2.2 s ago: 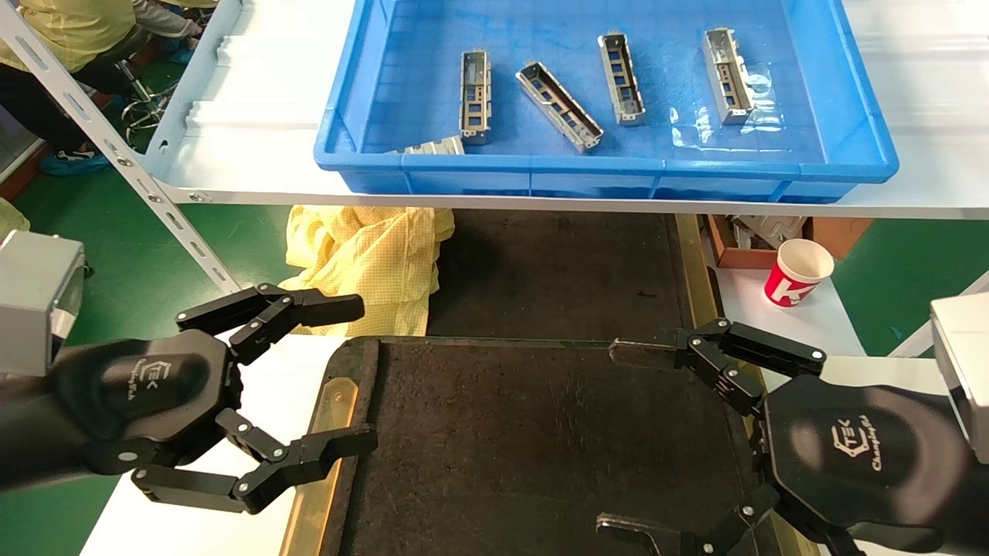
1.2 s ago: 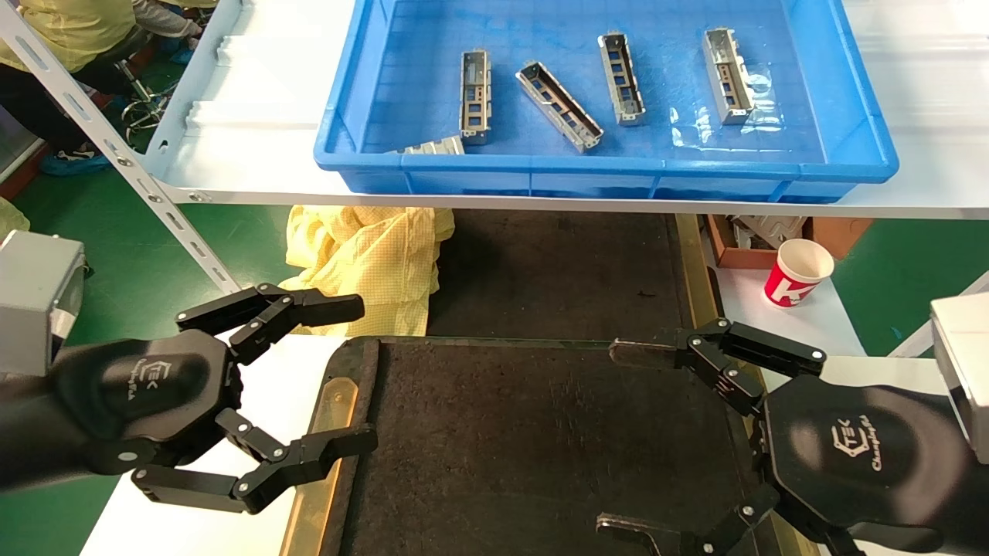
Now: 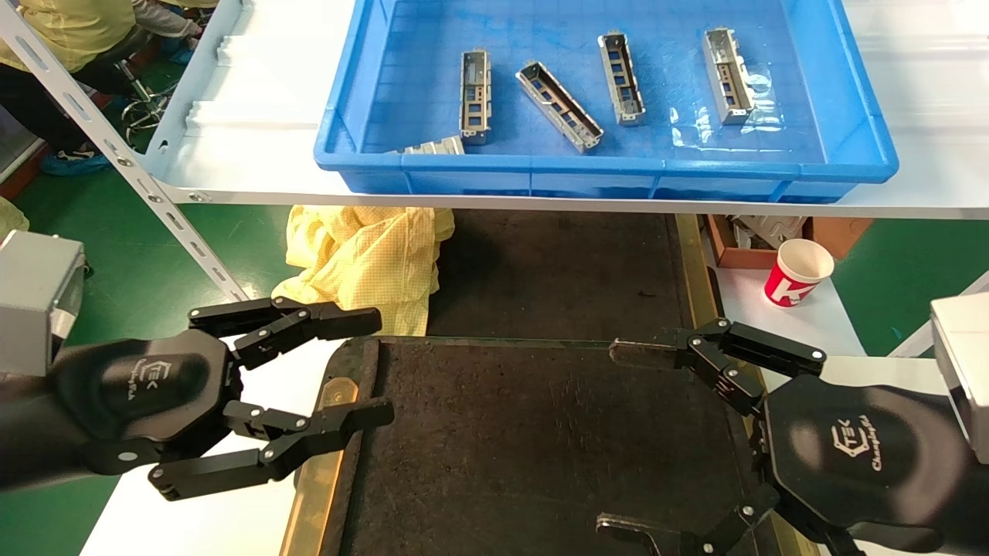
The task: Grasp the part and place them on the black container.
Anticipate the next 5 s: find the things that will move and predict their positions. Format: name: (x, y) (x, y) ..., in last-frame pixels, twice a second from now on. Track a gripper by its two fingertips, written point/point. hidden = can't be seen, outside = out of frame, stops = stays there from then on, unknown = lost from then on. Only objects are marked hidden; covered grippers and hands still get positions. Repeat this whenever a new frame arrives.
gray rectangular metal part: (728, 76) (728, 76) (728, 76) (728, 76) (728, 76) (728, 76) (728, 76) (728, 76) (724, 76) (704, 80) (683, 85)
robot's left gripper: (344, 397)/(340, 316) (354, 372)/(351, 334) (356, 357)/(355, 348) (356, 355)/(355, 350) (356, 360)/(354, 345) (352, 379)/(349, 329) (341, 404)/(336, 312) (334, 413)/(329, 306) stops
robot's right gripper: (626, 497)/(632, 363) (626, 497)/(632, 363) (626, 495)/(632, 361) (642, 264)/(672, 186) (668, 39)/(717, 16) (667, 35)/(720, 19) (683, 61)/(735, 47) (685, 73)/(734, 59) (688, 81)/(721, 70) (664, 59)/(679, 52) (651, 14)/(662, 6)

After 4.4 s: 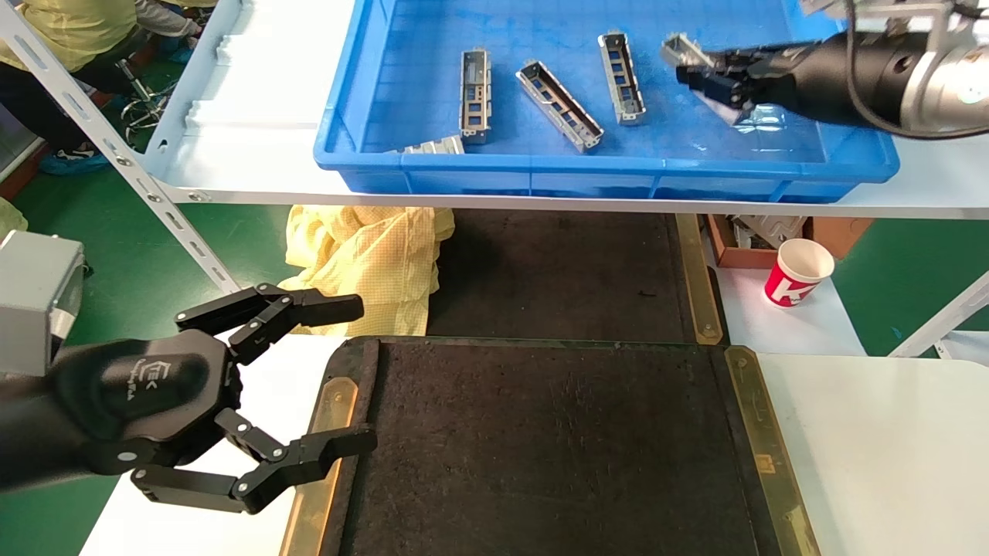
gray rectangular metal part: (708, 79) (687, 84) (667, 89) (597, 179) (514, 290) (474, 337) (444, 360) (416, 388) (414, 403) stops
robot's right gripper: (671, 68)/(688, 61) (651, 17)/(662, 9) (639, 68)/(648, 55) (585, 187)/(590, 170) (500, 304)/(503, 286) (454, 339)/(457, 323) (426, 362)/(429, 347) (400, 393)/(404, 377) (397, 408)/(400, 392) stops

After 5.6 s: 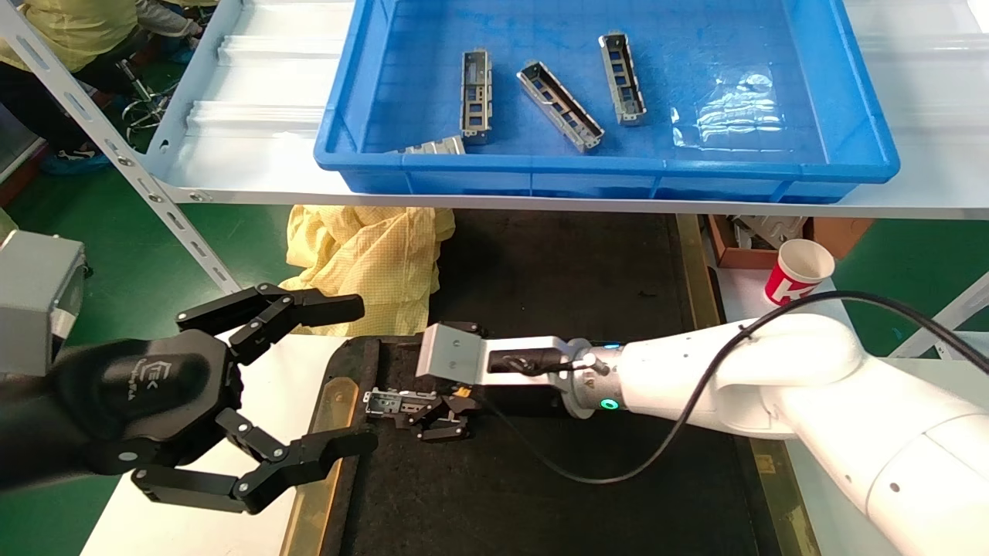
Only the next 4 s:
robot's right gripper: (392, 401)/(401, 360) (398, 402)/(415, 341) (397, 403)/(423, 335) (428, 390)/(458, 317) (495, 394)/(522, 308) (586, 454)/(600, 337) (636, 516)/(640, 374) (629, 506)/(634, 368) (627, 502)/(632, 366)

